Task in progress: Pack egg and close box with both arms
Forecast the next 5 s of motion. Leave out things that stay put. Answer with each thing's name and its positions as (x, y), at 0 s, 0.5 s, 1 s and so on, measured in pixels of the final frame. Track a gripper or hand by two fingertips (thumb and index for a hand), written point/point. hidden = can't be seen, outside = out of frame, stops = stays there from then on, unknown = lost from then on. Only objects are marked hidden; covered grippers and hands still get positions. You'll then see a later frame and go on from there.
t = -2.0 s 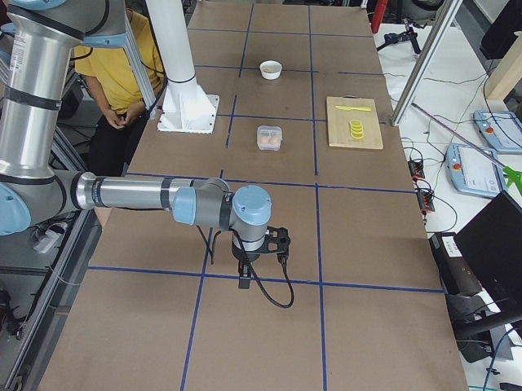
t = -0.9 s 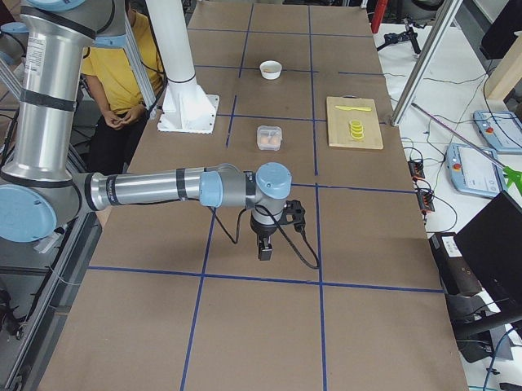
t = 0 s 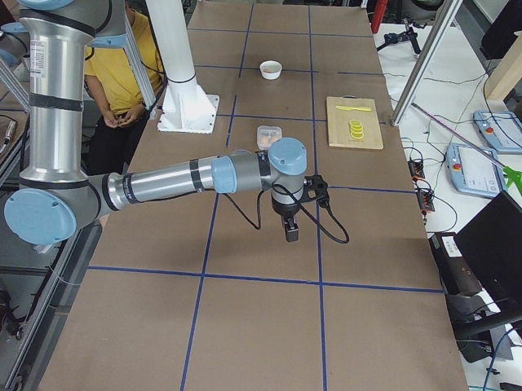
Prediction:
brown egg: (270, 71) (270, 71) (270, 71) (269, 71) (269, 71) (268, 71) (268, 71) (271, 73) (276, 78) (282, 83) (279, 98)
hand on the left: (117, 121)/(116, 127) (117, 120)/(116, 126) (117, 120)/(117, 126) (118, 120)/(117, 125) (118, 119)/(117, 125) (119, 119)/(117, 125) (118, 118)/(117, 124) (115, 112)/(114, 118) (108, 99)/(108, 104) (102, 86)/(103, 91) (99, 79)/(101, 84)
robot's left gripper: outside (308, 23)/(299, 27) (284, 54)/(280, 58) (270, 65)/(266, 69) (267, 70)/(264, 73) (267, 74)/(264, 77) (267, 75)/(264, 78) (271, 70)/(268, 73) (282, 69)/(278, 71) (291, 81)/(284, 83) (281, 101)/(273, 103)

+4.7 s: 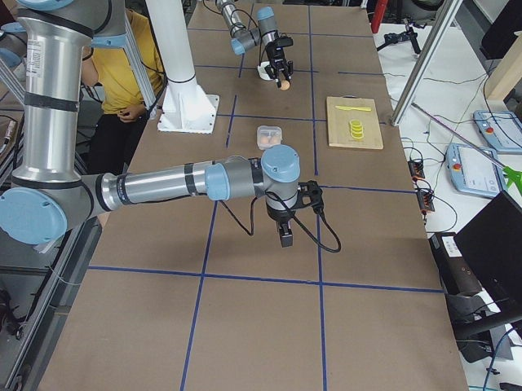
brown egg: (284, 85) (275, 108) (274, 118) (274, 126) (273, 134) (273, 134) (273, 134) (273, 134) (273, 134) (273, 134) hidden
hand on the left: (99, 80)/(100, 85) (99, 79)/(101, 84) (106, 91)/(107, 97) (113, 106)/(114, 113) (120, 121)/(122, 129) stops
hand on the right: (122, 112)/(118, 116) (122, 112)/(120, 116) (123, 111)/(119, 115) (123, 111)/(118, 115) (123, 111)/(117, 114) (123, 99)/(120, 103) stops
robot's left gripper: (287, 88)/(279, 90) (278, 111)/(269, 114) (273, 125)/(265, 128) (271, 127)/(262, 130) (273, 124)/(258, 130) (280, 118)/(264, 123) (297, 95)/(281, 99) (320, 52)/(305, 59) (331, 7)/(319, 17) outside outside/(298, 2)
robot's right gripper: (278, 216)/(285, 242) (279, 216)/(285, 242) (279, 217)/(285, 243) (279, 217)/(285, 244) (279, 217)/(285, 244) (279, 217)/(285, 244) (279, 217)/(285, 244) (279, 217)/(285, 243) (281, 214)/(286, 240) (282, 209)/(286, 236) (282, 197)/(286, 223)

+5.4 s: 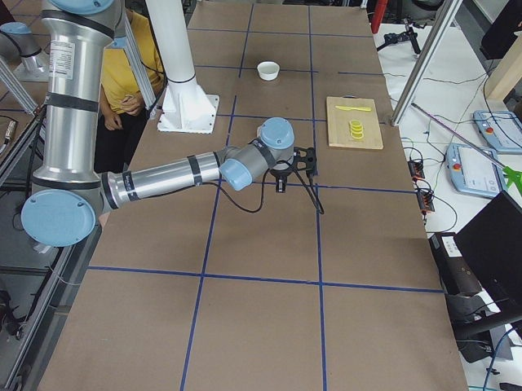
hand on the right: (125, 98)/(121, 103) outside (121, 85)/(117, 89) (122, 82)/(117, 87) (123, 79)/(117, 83) (122, 76)/(115, 80) (117, 74)/(111, 77) (116, 82)/(111, 86) (117, 88)/(112, 92) (119, 76)/(112, 78) (119, 70)/(113, 73)
robot's right gripper: (283, 177)/(282, 192) (277, 160)/(277, 163) (277, 131)/(277, 131) (281, 133)/(281, 133) (289, 166)/(289, 166) (286, 223)/(286, 223) (271, 254)/(272, 260) (260, 258)/(264, 285) (257, 265)/(259, 294) (253, 267)/(255, 296) (260, 261)/(262, 290)

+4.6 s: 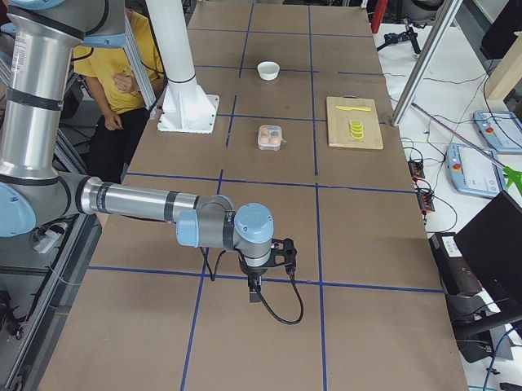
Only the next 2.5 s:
hand on the right: (119, 74)/(113, 77) (119, 69)/(113, 72) (119, 64)/(113, 67) stops
robot's right gripper: (254, 267)/(255, 296) (262, 259)/(264, 288) (265, 256)/(266, 285) stops

